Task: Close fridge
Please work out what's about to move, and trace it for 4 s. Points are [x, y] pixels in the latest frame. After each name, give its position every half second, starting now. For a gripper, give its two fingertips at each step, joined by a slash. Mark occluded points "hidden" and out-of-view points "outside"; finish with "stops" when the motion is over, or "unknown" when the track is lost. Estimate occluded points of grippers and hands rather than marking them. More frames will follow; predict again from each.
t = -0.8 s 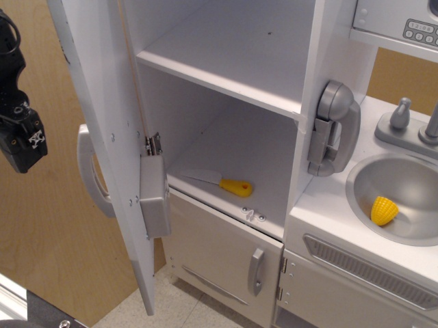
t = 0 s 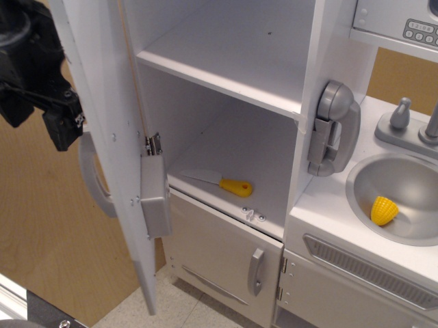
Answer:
white fridge door: [118, 115] [144, 118] [175, 114] [194, 109] [205, 105] [211, 101] [215, 98] [219, 96] [220, 95]
black robot gripper: [15, 127]/[62, 151] [52, 114]/[100, 135] [95, 104]/[142, 121] [120, 94]/[167, 109] [135, 84]/[182, 97] [145, 79]/[192, 91] [151, 76]/[198, 86] [156, 74]/[204, 83] [157, 77]/[205, 85]

